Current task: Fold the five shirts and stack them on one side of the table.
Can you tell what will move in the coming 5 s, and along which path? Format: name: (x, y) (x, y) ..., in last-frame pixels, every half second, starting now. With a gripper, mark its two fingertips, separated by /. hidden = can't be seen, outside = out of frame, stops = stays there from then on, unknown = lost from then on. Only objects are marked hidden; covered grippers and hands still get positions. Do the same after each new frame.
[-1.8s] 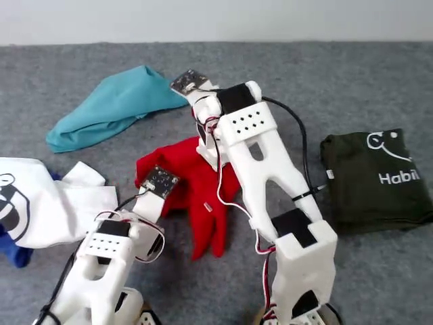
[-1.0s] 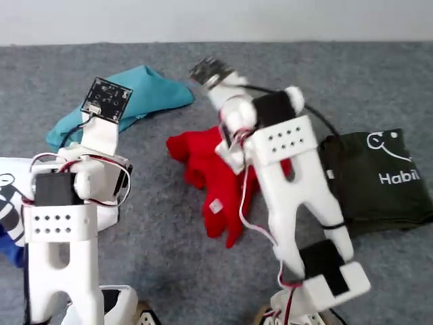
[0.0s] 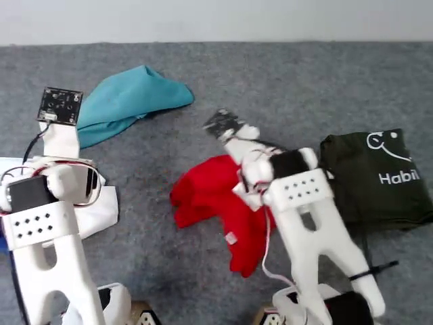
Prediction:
red T-shirt: (231, 205) (240, 197) (240, 198) (239, 198) (238, 198) (234, 198) (223, 194) (211, 190) (194, 193) (190, 193) (189, 193)
left gripper: (76, 199)/(95, 200) (122, 194)/(140, 198) (154, 190)/(170, 198) (164, 190)/(176, 196) (174, 190)/(182, 194) (176, 186)/(181, 189) (148, 167)/(153, 169) (119, 147)/(125, 149) (88, 148)/(94, 149) (82, 151)/(88, 152) (82, 152)/(88, 152)
right gripper: (256, 199)/(260, 196) (282, 184)/(296, 177) (306, 187)/(323, 179) (305, 189)/(323, 181) (304, 191)/(322, 183) (303, 194)/(320, 186) (296, 201)/(314, 193) (290, 208)/(307, 201) (258, 245)/(270, 232) (241, 268)/(247, 255) (241, 264)/(246, 253)

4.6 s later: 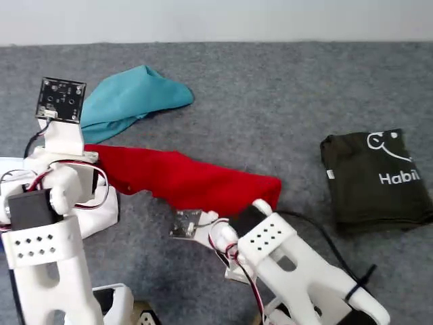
red T-shirt: (189, 192) (189, 193) (189, 193) (189, 194) (200, 182) (183, 173) (183, 186) (183, 199) (183, 174) (183, 148) (179, 139)
left gripper: (82, 152)/(88, 152) (82, 152)/(88, 152) (82, 152)/(88, 152) (82, 152)/(88, 152) (82, 135)/(89, 137) (7, 123)/(18, 125) (3, 123)/(9, 124) (0, 122)/(0, 123) (16, 83)/(19, 84) (32, 44)/(37, 44) (54, 32)/(60, 32)
right gripper: (238, 272)/(244, 259) (242, 262)/(246, 252) (245, 252)/(249, 245) (248, 242)/(252, 238) (279, 160)/(284, 156) (336, 125)/(345, 122) (363, 142)/(375, 139) (389, 159)/(405, 156) (365, 124)/(378, 121) (341, 89)/(352, 86) (305, 81)/(316, 78)

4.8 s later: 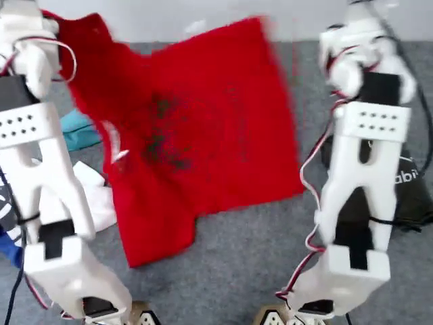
red T-shirt: (183, 133) (173, 149) (169, 160) (170, 163) (172, 166) (173, 172) (178, 185) (185, 195) (186, 195) stops
left gripper: (42, 20)/(49, 20) (72, 50)/(78, 50) (92, 73)/(97, 73) (97, 88)/(103, 88) (102, 101)/(107, 101) (102, 125)/(108, 125) (104, 167)/(109, 167) (109, 178)/(115, 179) (115, 177)/(120, 178) (121, 176)/(126, 178) (121, 173)/(126, 174)
right gripper: (326, 68)/(336, 65) (273, 102)/(287, 96) (234, 125)/(248, 118) (216, 131)/(225, 127) (210, 134)/(215, 131) (242, 136)/(247, 134) (260, 176)/(265, 174) (271, 212)/(276, 209) (275, 203)/(279, 201) (279, 195)/(283, 192) (283, 172)/(288, 169)

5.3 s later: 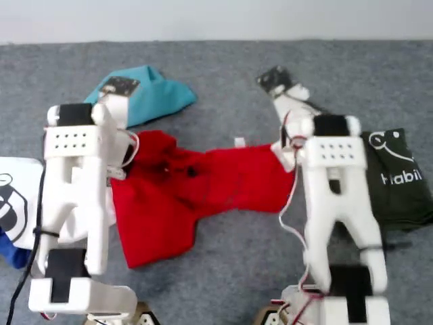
red T-shirt: (188, 191) (177, 179) (188, 164) (184, 180) (181, 167) (166, 145) (175, 168) (173, 190) (171, 170) (170, 150) (168, 140)
left gripper: (120, 170)/(126, 171) (76, 125)/(85, 125) (1, 81)/(15, 83) (0, 118)/(0, 118) (0, 68)/(0, 68) (1, 53)/(15, 54) (0, 74)/(0, 74) (0, 149)/(0, 149) (0, 104)/(3, 104) (0, 59)/(6, 59) (13, 38)/(20, 38)
right gripper: (286, 156)/(290, 153) (309, 118)/(316, 115) (362, 72)/(375, 69) (405, 79)/(419, 74) (375, 81)/(388, 77) (359, 91)/(370, 89) (371, 110)/(384, 108) (379, 127)/(392, 125) (364, 109)/(375, 107) (349, 91)/(359, 88) (327, 78)/(336, 76)

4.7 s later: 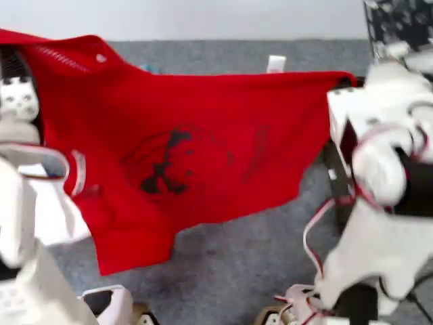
red T-shirt: (169, 142) (168, 138) (166, 134) (165, 130) (169, 157) (175, 169) (178, 177) (179, 179) stops
left gripper: (0, 41)/(7, 41) (22, 36)/(28, 36) (43, 32)/(50, 32) (65, 27)/(71, 27) (76, 78)/(82, 78) (84, 132)/(90, 134) (92, 180)/(97, 181) (98, 199)/(103, 201) (105, 219)/(110, 221) (112, 233)/(119, 236) (111, 220)/(124, 227)
right gripper: (343, 83)/(353, 81) (317, 74)/(325, 72) (290, 66)/(297, 63) (264, 57)/(269, 54) (266, 104)/(271, 101) (273, 112)/(278, 109) (278, 150)/(283, 147) (279, 165)/(284, 162) (281, 173)/(286, 170) (283, 177)/(290, 174) (285, 168)/(298, 164)

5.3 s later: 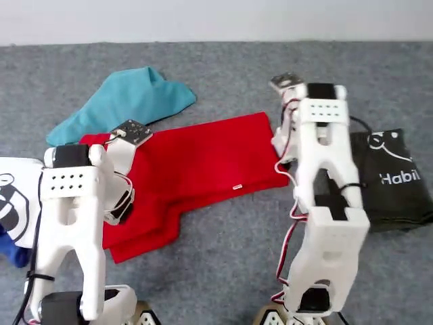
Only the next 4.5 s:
red T-shirt: (179, 181) (181, 182) (182, 183) (186, 184) (200, 188) stops
left gripper: (110, 217)/(123, 223) (110, 217)/(123, 223) (110, 217)/(123, 223) (110, 217)/(123, 224) (110, 220)/(122, 226) (105, 212)/(119, 217) (86, 206)/(101, 210) (102, 225)/(115, 231) (122, 243)/(133, 252) (131, 244)/(136, 248)
right gripper: (284, 169)/(298, 163) (268, 181)/(277, 177) (274, 184)/(282, 181) (282, 188)/(290, 186) (303, 199)/(310, 198) (304, 193)/(312, 192) (235, 202)/(244, 198) (266, 190)/(275, 186) (289, 186)/(297, 182) (292, 186)/(300, 182)

